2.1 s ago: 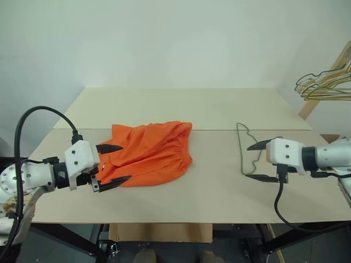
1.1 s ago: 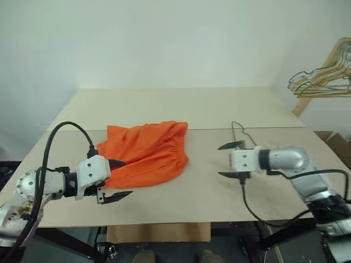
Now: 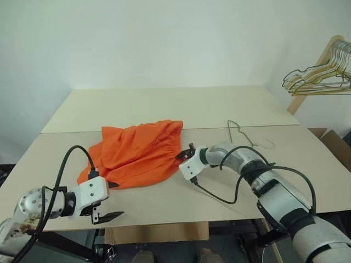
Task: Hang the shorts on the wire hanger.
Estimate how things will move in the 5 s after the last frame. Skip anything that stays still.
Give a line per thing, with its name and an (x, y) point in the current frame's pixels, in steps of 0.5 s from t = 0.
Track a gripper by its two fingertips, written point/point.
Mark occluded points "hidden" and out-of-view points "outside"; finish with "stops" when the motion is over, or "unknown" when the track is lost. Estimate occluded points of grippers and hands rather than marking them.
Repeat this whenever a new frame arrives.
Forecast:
orange shorts: (137, 156) (143, 157) (152, 163) (150, 164) (149, 164) (154, 163) (160, 162) (161, 159) (162, 157) (160, 164) (158, 172)
green wire hanger: (243, 145) (246, 146) (241, 145) (236, 143) (235, 142) (236, 143) (237, 143) (234, 143) stops
left gripper: (120, 185)/(124, 212) (115, 184)/(120, 210) (106, 174)/(108, 198) (114, 182)/(112, 208) (116, 186)/(115, 197) (117, 177)/(116, 182) (119, 168)/(119, 170) (120, 176)/(120, 178) (120, 185)/(120, 187) (110, 193)/(110, 201) (98, 186)/(98, 204)
right gripper: (175, 158)/(180, 166) (185, 165)/(186, 167) (196, 168)/(197, 171) (196, 166)/(197, 169) (194, 165)/(195, 169) (197, 163)/(197, 166) (200, 161)/(200, 163) (203, 161)/(203, 164) (206, 161)/(206, 164) (217, 161)/(215, 168) (224, 149)/(220, 162)

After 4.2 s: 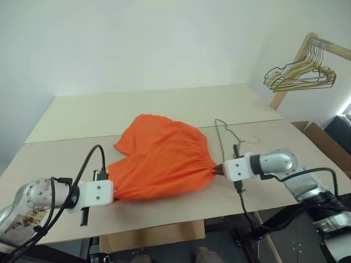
orange shorts: (162, 160) (160, 167) (157, 175) (155, 181) (152, 183) (148, 185) (148, 186) (151, 186) (152, 186) stops
green wire hanger: (231, 142) (232, 143) (234, 143) (235, 143) (231, 141) (227, 141) (218, 129) (201, 99) (182, 79) (172, 87) (163, 95)
left gripper: (118, 197)/(118, 199) (105, 190)/(106, 202) (92, 183)/(93, 205) (89, 174)/(91, 204) (120, 162)/(123, 192) (136, 167)/(138, 198) (148, 159)/(151, 185) (155, 129)/(164, 141) (157, 105)/(166, 106) (155, 103)/(161, 104) (153, 100)/(155, 102)
right gripper: (212, 169)/(213, 172) (219, 156)/(217, 166) (227, 144)/(222, 159) (231, 134)/(224, 152) (225, 136)/(219, 145) (219, 145)/(215, 149) (211, 142)/(209, 144) (202, 126)/(200, 127) (190, 117)/(188, 119) (183, 124)/(181, 127) (176, 132)/(174, 135)

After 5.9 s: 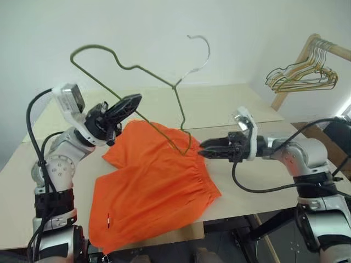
orange shorts: (152, 184) (153, 183) (154, 182) (155, 182) (156, 181) (156, 181) (155, 182) (155, 182) (156, 181) (156, 181) (161, 178)
green wire hanger: (152, 91) (155, 89) (156, 91) (165, 91) (202, 114) (245, 161) (254, 179) (243, 174) (232, 170) (222, 162) (216, 149)
left gripper: (140, 94)/(142, 96) (142, 92)/(144, 95) (143, 95)/(145, 97) (145, 111)/(150, 117) (149, 141)/(156, 159) (147, 156)/(151, 181) (150, 160)/(152, 186) (149, 162)/(151, 187) (148, 164)/(150, 189) stops
right gripper: (200, 145)/(197, 153) (184, 151)/(184, 159) (182, 148)/(182, 153) (186, 148)/(186, 150) (217, 162)/(217, 164) (265, 198)/(265, 201) (277, 214)/(277, 217) (265, 208)/(265, 211) (254, 203)/(254, 205) (240, 193)/(241, 195) (230, 180)/(230, 182)

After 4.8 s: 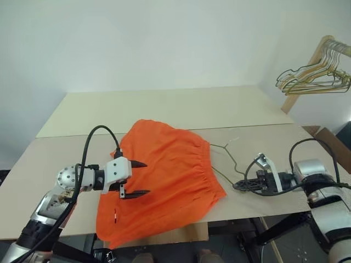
orange shorts: (158, 180) (167, 174) (160, 175) (150, 181) (145, 184) (144, 186) (142, 188) (141, 187) (141, 185) stops
green wire hanger: (217, 156) (215, 139) (199, 134) (183, 140) (175, 145) (174, 146) (172, 147) (171, 144) (170, 137) (170, 135) (170, 132)
left gripper: (148, 166)/(151, 191) (151, 163)/(154, 188) (150, 95)/(158, 121) (154, 114)/(152, 136) (155, 126)/(151, 143) (152, 135)/(150, 144) (150, 144)/(149, 145) (149, 140)/(149, 141) (149, 135)/(149, 137) (149, 134)/(149, 136) (150, 131)/(149, 133)
right gripper: (233, 185)/(233, 187) (226, 172)/(226, 174) (217, 167)/(217, 169) (204, 170)/(204, 172) (201, 170)/(201, 173) (200, 170)/(200, 173) (200, 170)/(200, 173) (200, 157)/(196, 169) (228, 162)/(220, 174) (202, 165)/(194, 174) (194, 167)/(189, 172)

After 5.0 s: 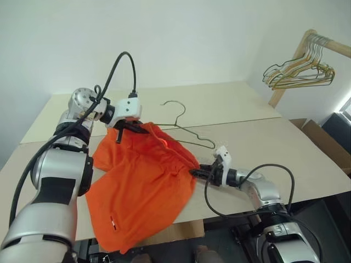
orange shorts: (139, 184) (143, 185) (157, 183) (165, 180) (173, 175) (181, 164) (181, 162) (181, 162) (180, 162) (181, 157) (184, 150)
green wire hanger: (170, 132) (167, 135) (166, 140) (167, 140) (168, 134) (167, 130) (169, 128) (171, 126) (172, 123) (175, 116) (178, 107)
left gripper: (150, 131)/(149, 133) (145, 135)/(145, 136) (142, 137)/(142, 138) (141, 137)/(140, 138) (143, 134)/(142, 136) (143, 135)/(142, 136) (145, 133)/(144, 135) (146, 133)/(145, 135) (147, 133)/(147, 134) (149, 123)/(149, 125) (149, 108)/(151, 113)
right gripper: (194, 167)/(189, 172) (198, 167)/(197, 169) (210, 160)/(210, 162) (213, 152)/(213, 155) (210, 139)/(210, 141) (196, 127)/(195, 129) (197, 121)/(195, 133) (203, 122)/(200, 135) (208, 123)/(205, 136) (210, 116)/(205, 129) (213, 105)/(207, 120)

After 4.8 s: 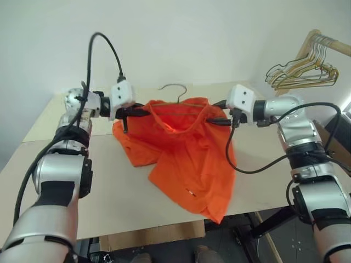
orange shorts: (183, 151) (186, 150) (187, 150) (186, 152) (187, 153) (187, 151) (188, 149) (188, 149) (188, 150) (190, 151) (194, 153)
green wire hanger: (177, 107) (179, 106) (180, 107) (180, 109) (181, 109) (185, 104) (189, 100) (188, 101) (189, 103) (193, 104) (200, 106)
left gripper: (149, 109)/(151, 114) (150, 108)/(152, 112) (150, 107)/(152, 112) (150, 107)/(151, 114) (143, 101)/(145, 117) (139, 104)/(142, 118) (134, 107)/(139, 118) (136, 113)/(137, 115) (134, 113)/(135, 115) (127, 106)/(130, 114) (117, 94)/(124, 112)
right gripper: (212, 105)/(206, 120) (214, 105)/(209, 121) (213, 107)/(209, 120) (208, 113)/(206, 119) (210, 116)/(208, 121) (214, 115)/(213, 119) (219, 113)/(217, 118) (218, 114)/(217, 119) (219, 116)/(217, 120) (223, 117)/(221, 122) (229, 120)/(227, 124)

